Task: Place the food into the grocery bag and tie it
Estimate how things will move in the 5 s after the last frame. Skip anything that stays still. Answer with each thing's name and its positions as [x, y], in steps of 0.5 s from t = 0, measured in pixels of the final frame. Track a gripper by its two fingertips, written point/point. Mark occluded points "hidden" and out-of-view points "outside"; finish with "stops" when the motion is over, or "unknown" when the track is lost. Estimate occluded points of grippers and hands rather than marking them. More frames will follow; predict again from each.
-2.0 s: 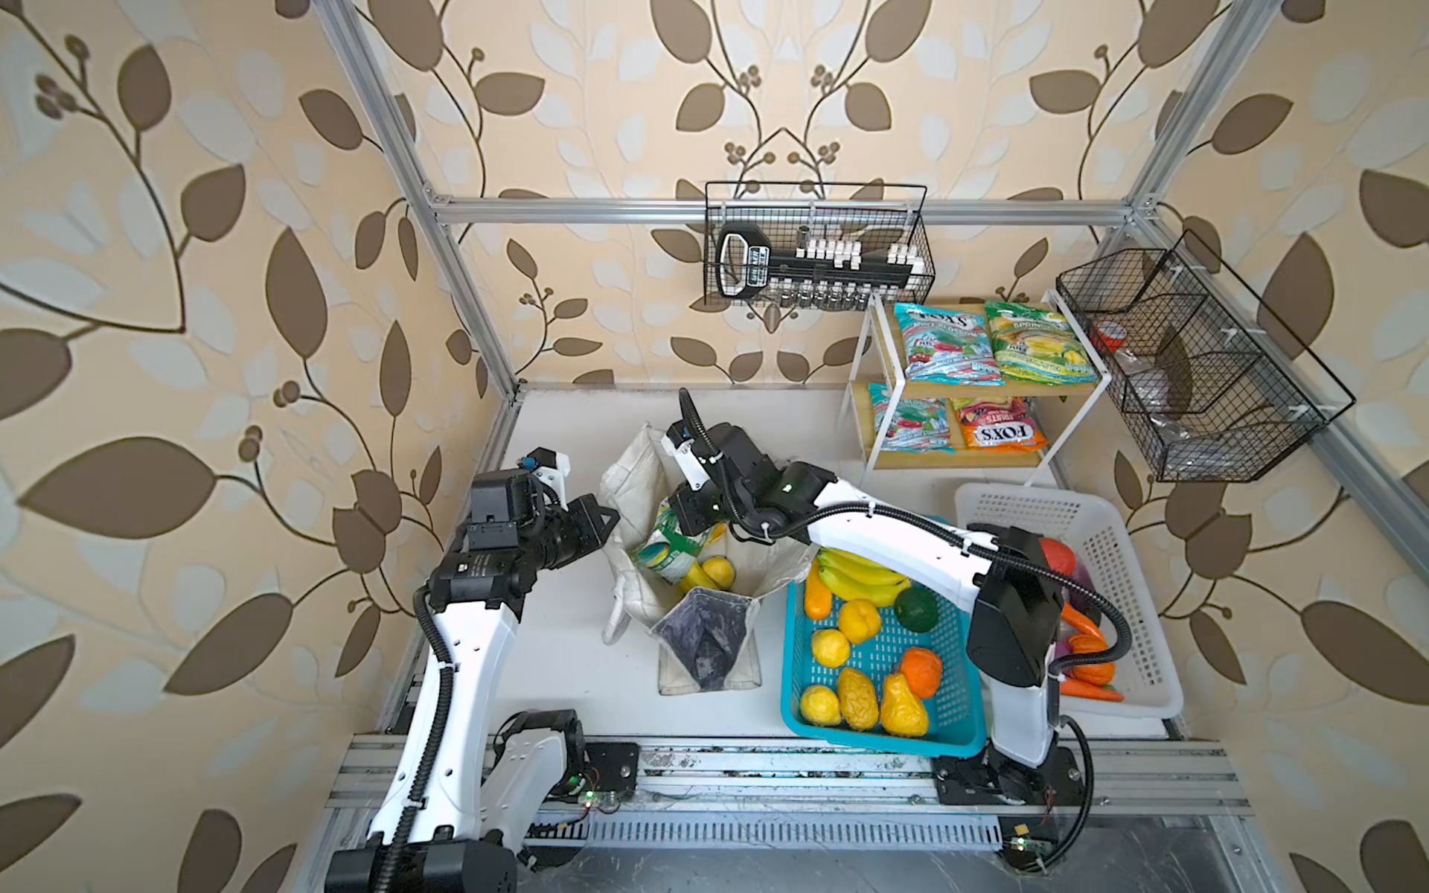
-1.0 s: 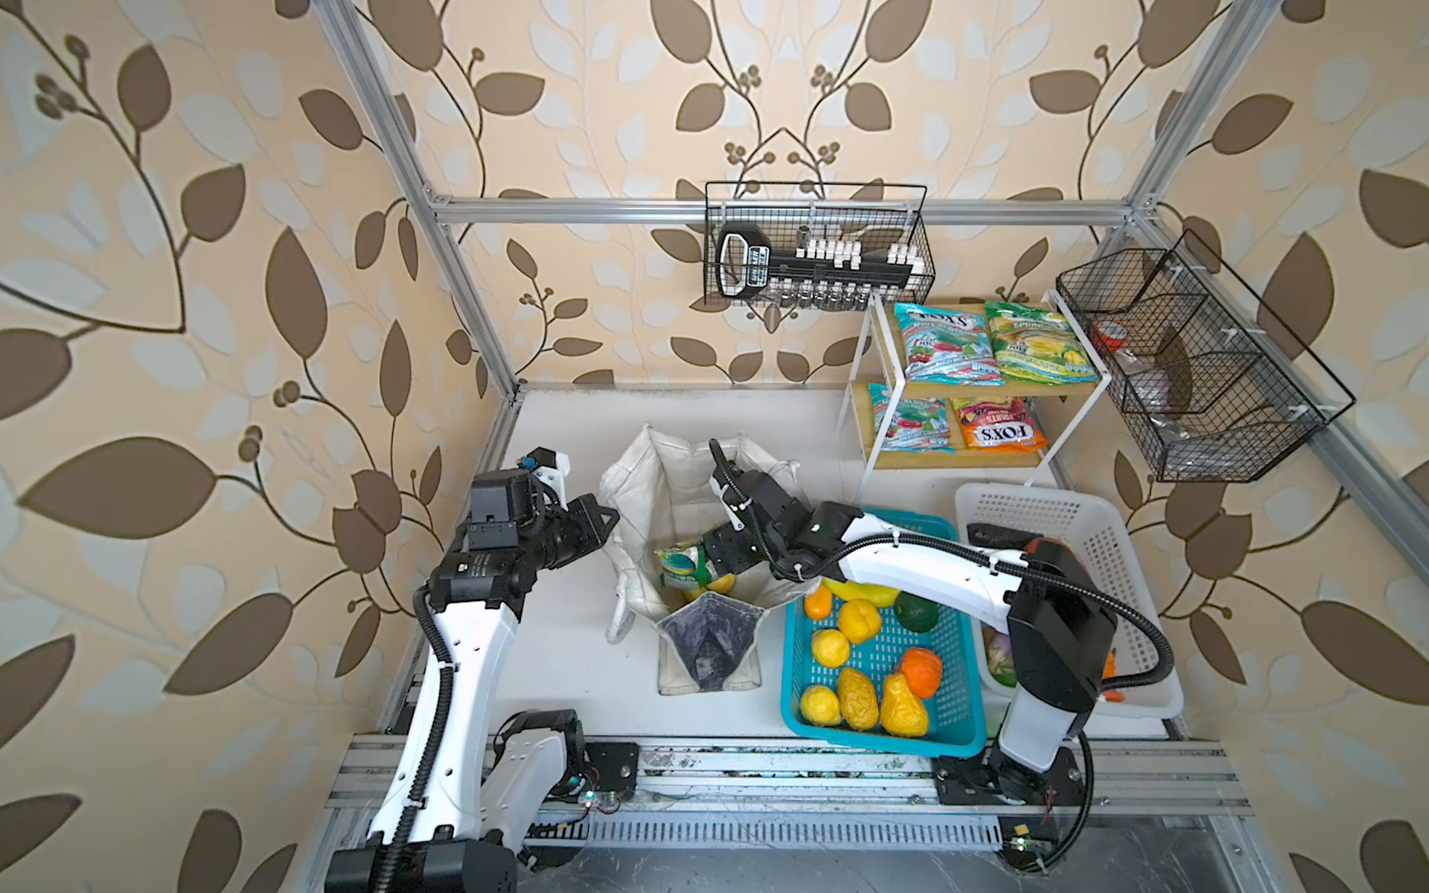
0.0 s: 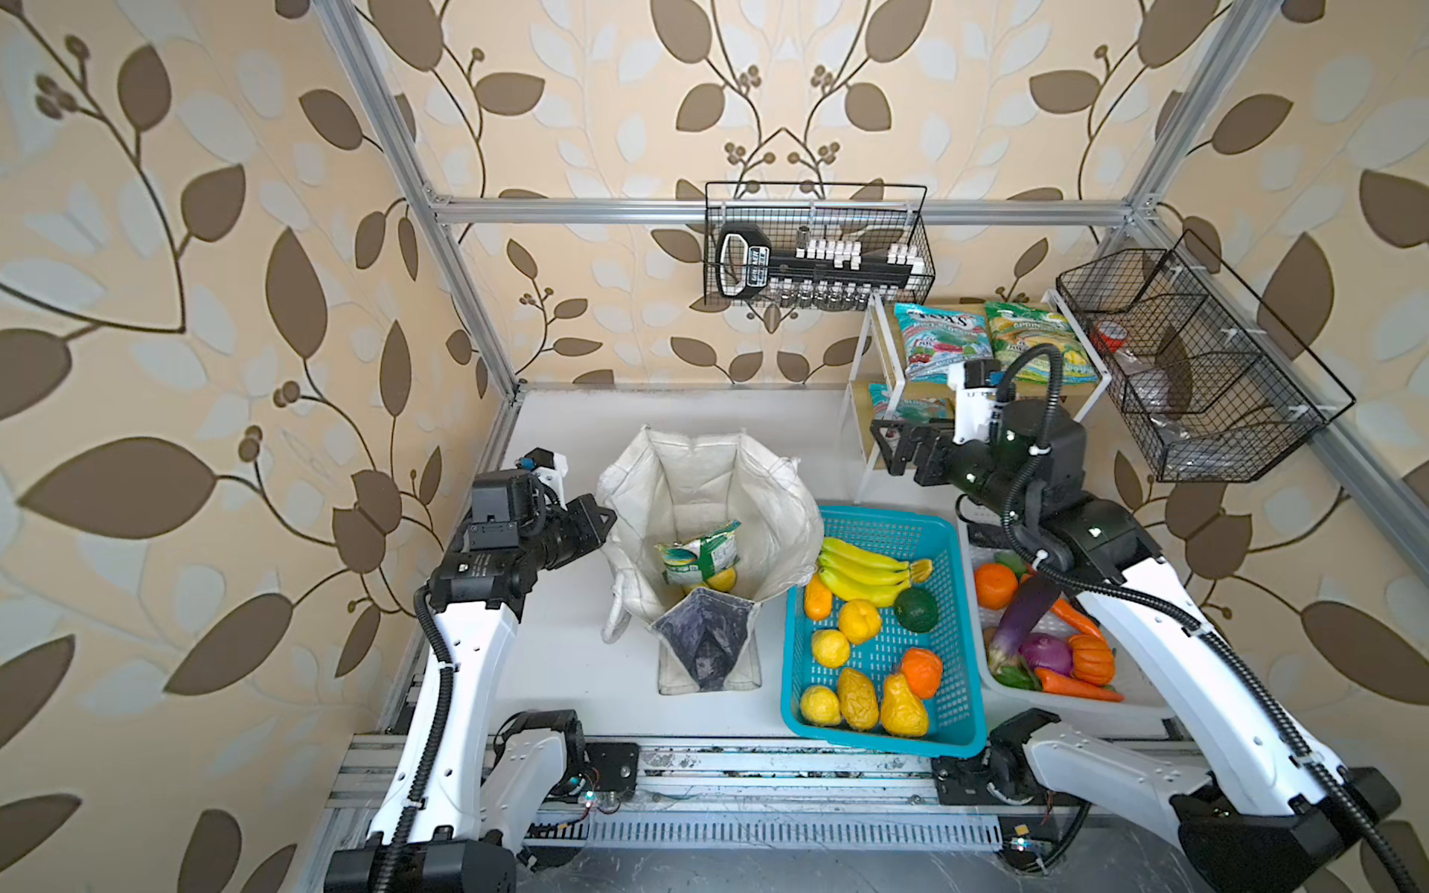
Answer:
teal candy packet: [947, 344] [947, 344] [947, 344] [947, 344] [947, 344] [947, 344] [940, 333] [962, 328] [911, 349] [824, 404] [731, 487]
right gripper: [871, 424]/[891, 471] [921, 399]/[938, 439] [971, 374]/[986, 408] [990, 363]/[1005, 395] [988, 363]/[1004, 395] [985, 368]/[998, 393] [978, 339]/[985, 348] [980, 286]/[987, 295] [936, 307]/[940, 317] [839, 366]/[839, 377] [732, 454]/[732, 463]

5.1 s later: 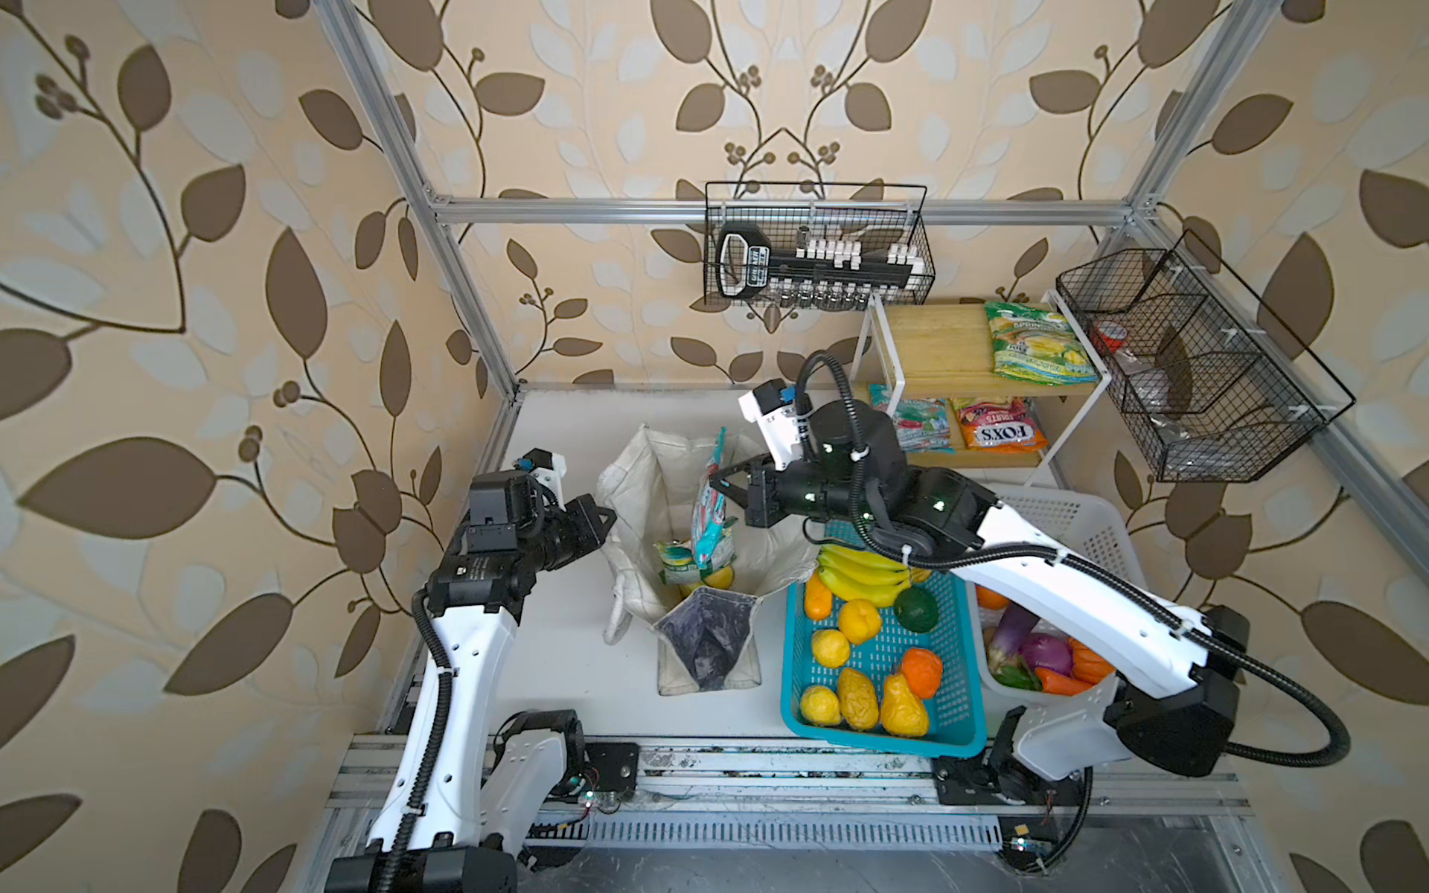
green and yellow snack packet: [699, 556] [709, 566] [724, 575] stops
teal candy packet: [712, 505] [674, 534] [677, 547] [683, 551] stops
right gripper: [710, 473]/[710, 482] [670, 507]/[674, 517] [679, 527]/[685, 539] [700, 541]/[709, 560] [700, 546]/[719, 578] [709, 527]/[727, 568] [792, 508]/[809, 561] [920, 505]/[921, 552] [948, 525]/[940, 561] [974, 535]/[963, 563] [1000, 543]/[986, 564]

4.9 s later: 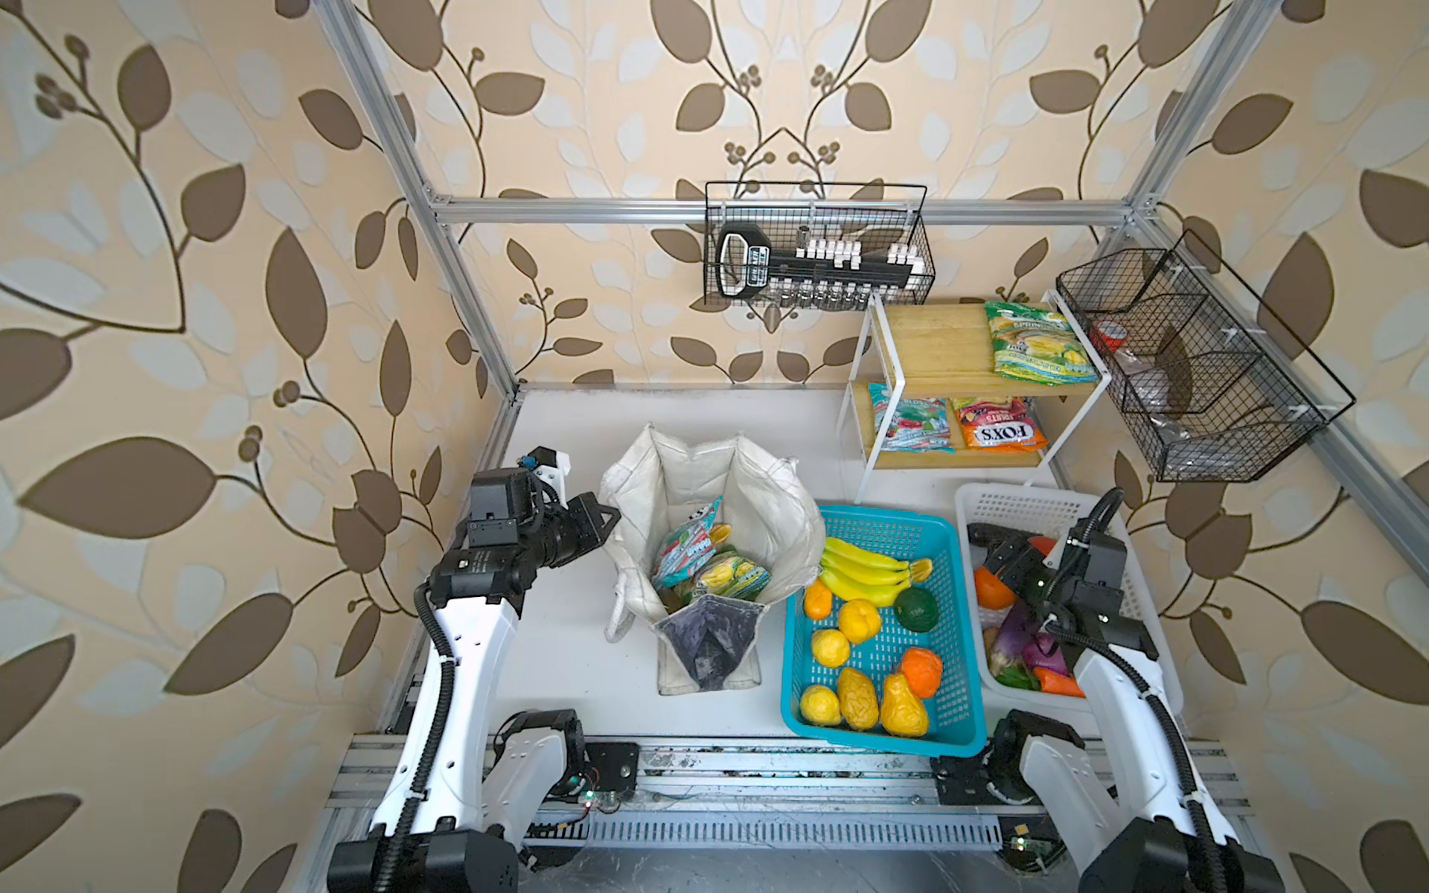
purple eggplant: [1025, 614] [1025, 614] [1025, 614] [1022, 614] [1020, 613] [1018, 608] [1021, 587] [1029, 556] [956, 530] [868, 529] [778, 531]
right gripper: [998, 542]/[985, 563] [1011, 549]/[995, 571] [1027, 556]/[1007, 576] [1032, 574]/[1006, 591] [1038, 588]/[1006, 601] [1043, 588]/[1011, 593] [1043, 574]/[1010, 583] [1049, 547]/[1014, 561] [980, 509]/[953, 545] [886, 508]/[862, 541] [788, 512]/[767, 540]

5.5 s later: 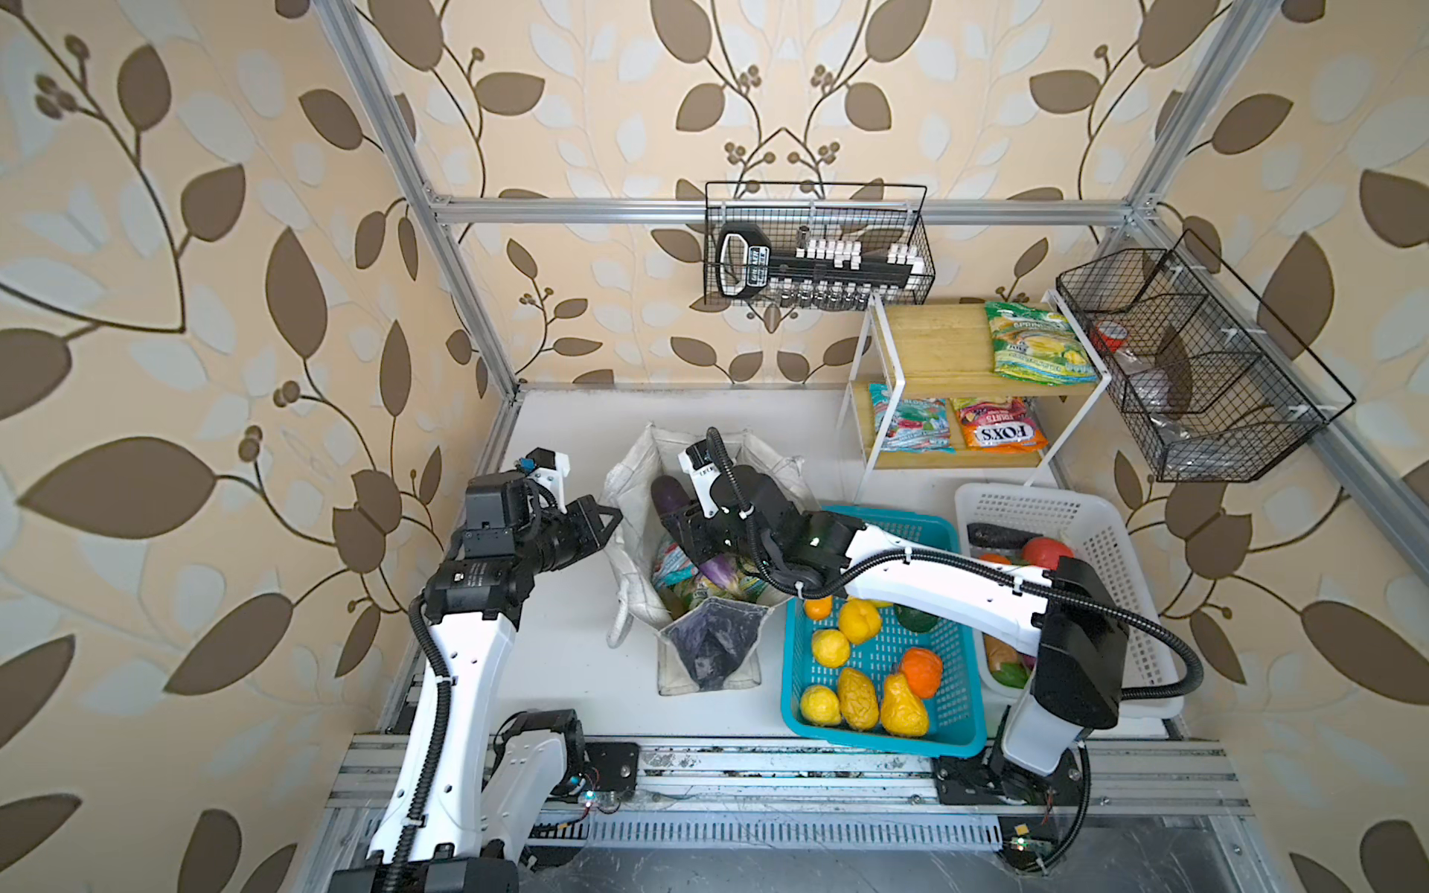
right gripper: [697, 516]/[679, 538] [700, 524]/[682, 544] [704, 525]/[684, 546] [715, 521]/[687, 545] [719, 493]/[722, 534] [865, 492]/[864, 537] [986, 508]/[966, 544] [1002, 532]/[976, 561] stops

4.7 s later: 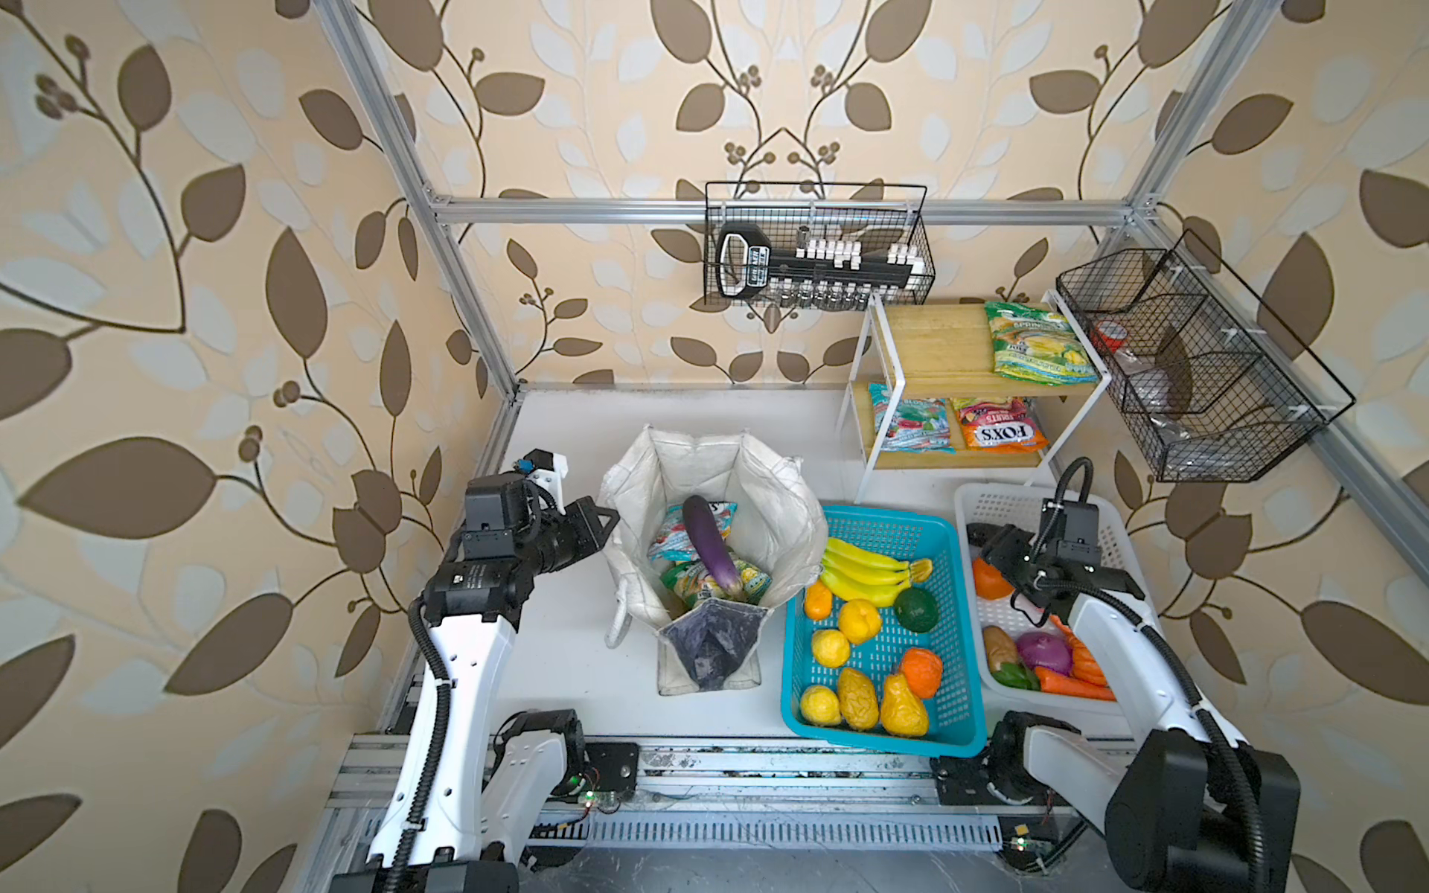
round orange fruit: [994, 576] [994, 576] [994, 576] [994, 575] [998, 572] [1011, 556] [993, 539] [958, 507] [746, 511] hidden hidden
right gripper: [1005, 534]/[978, 560] [1002, 534]/[975, 560] [998, 537]/[971, 561] [1000, 542]/[973, 562] [1009, 540]/[982, 560] [1027, 525]/[996, 547] [1005, 507]/[982, 535] [956, 476]/[953, 522] [748, 491]/[741, 531] [696, 518]/[702, 552] [664, 531]/[678, 563]

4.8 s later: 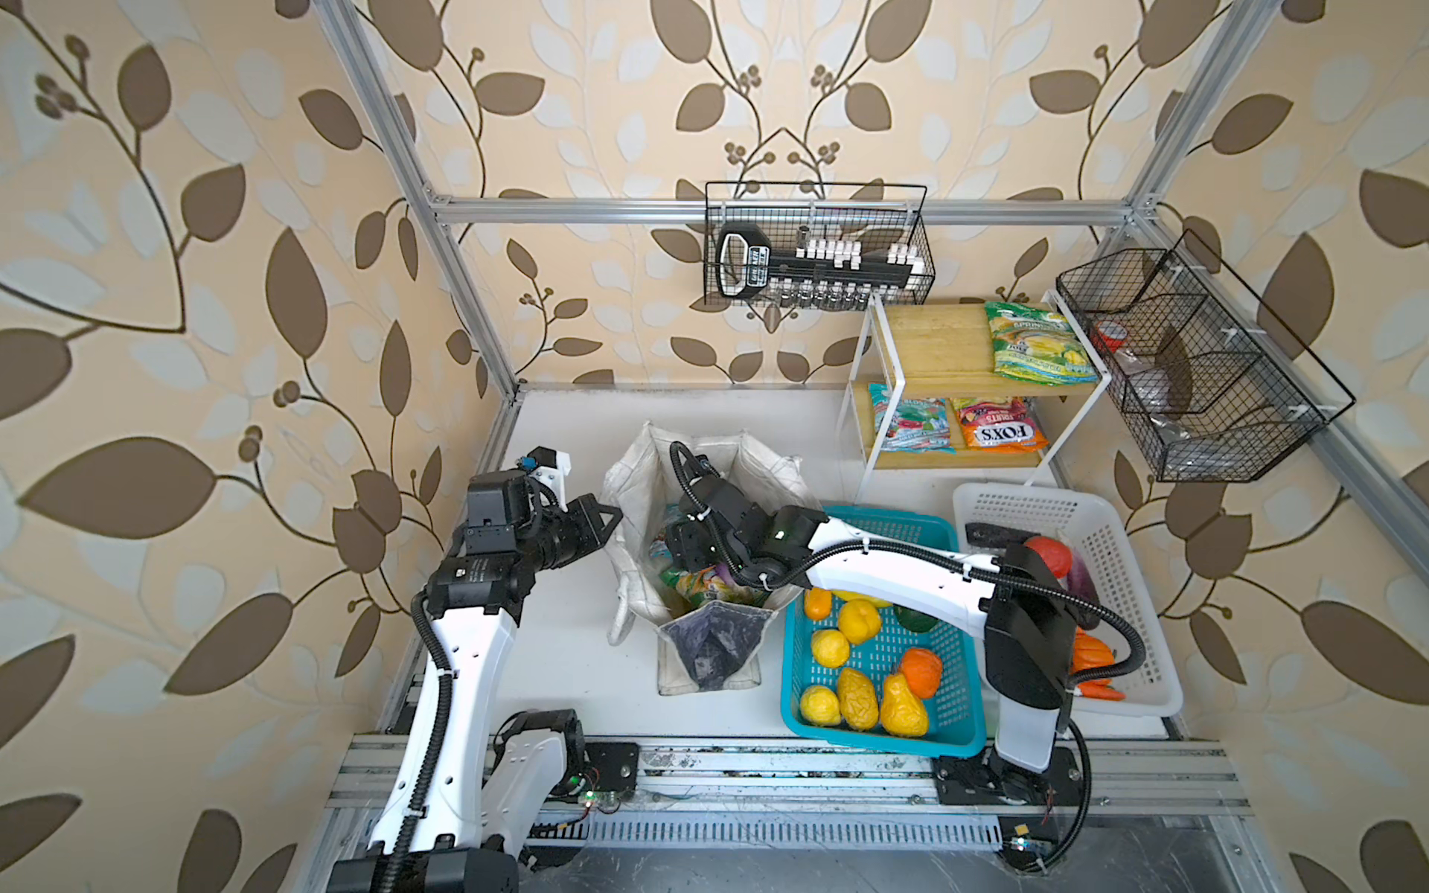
white cloth grocery bag: [712, 556] [712, 556] [712, 556] [701, 558] [692, 556] [684, 553] [676, 550] [677, 543] [685, 528] stops
purple eggplant: [710, 545] [710, 545] [710, 545] [704, 539] [699, 537] [693, 535] [687, 534] [688, 529] [694, 517] stops
round orange fruit: hidden hidden [665, 565] [656, 565] [652, 564] [649, 563] [646, 563] [648, 555] [656, 537] stops
left gripper: [621, 507]/[625, 513] [621, 507]/[625, 513] [621, 507]/[625, 513] [582, 497]/[599, 526] [571, 494]/[592, 529] [568, 493]/[590, 528] [565, 491]/[588, 527] [571, 479]/[594, 512] [587, 448]/[612, 475] [595, 436]/[625, 455] [585, 431]/[623, 444]
right gripper: [665, 534]/[679, 565] [661, 527]/[677, 561] [656, 520]/[674, 558] [753, 494]/[775, 538] [771, 498]/[788, 538] [768, 509]/[779, 543] [766, 520]/[770, 548] [772, 500]/[774, 526] [792, 433]/[795, 463] [818, 423]/[820, 462] [831, 431]/[833, 473]

